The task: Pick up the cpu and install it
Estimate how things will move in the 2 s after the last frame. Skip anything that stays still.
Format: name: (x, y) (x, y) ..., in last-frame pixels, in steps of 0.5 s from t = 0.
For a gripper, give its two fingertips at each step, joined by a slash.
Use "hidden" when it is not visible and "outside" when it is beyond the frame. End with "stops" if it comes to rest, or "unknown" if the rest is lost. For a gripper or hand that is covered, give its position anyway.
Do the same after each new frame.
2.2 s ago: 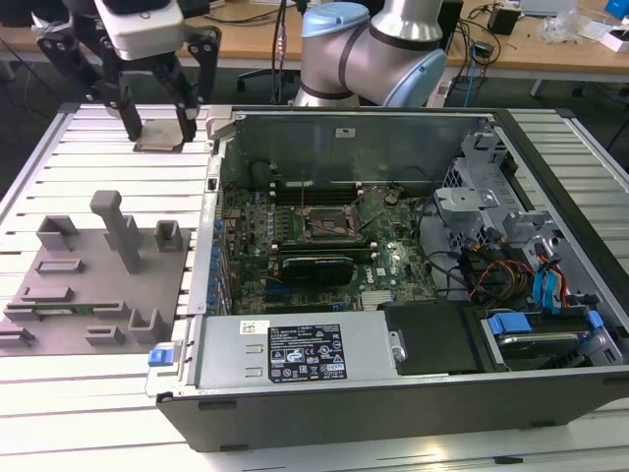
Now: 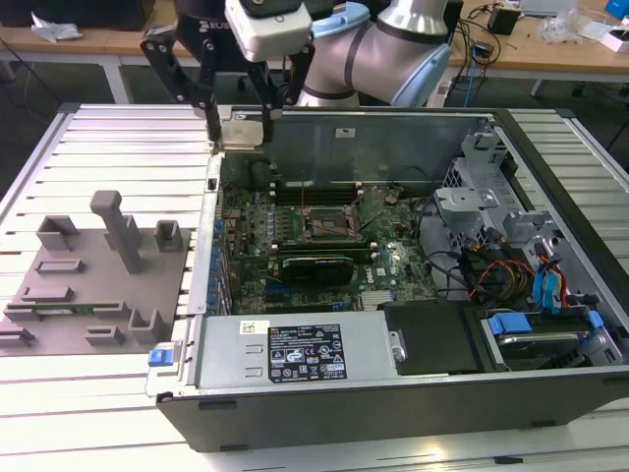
silver square CPU: (241, 135) (258, 135) (274, 136) (289, 136) (301, 136)
gripper: (271, 165)/(228, 165) (285, 165)/(243, 165) (298, 164)/(256, 164) (312, 164)/(270, 164) (328, 163)/(287, 163)

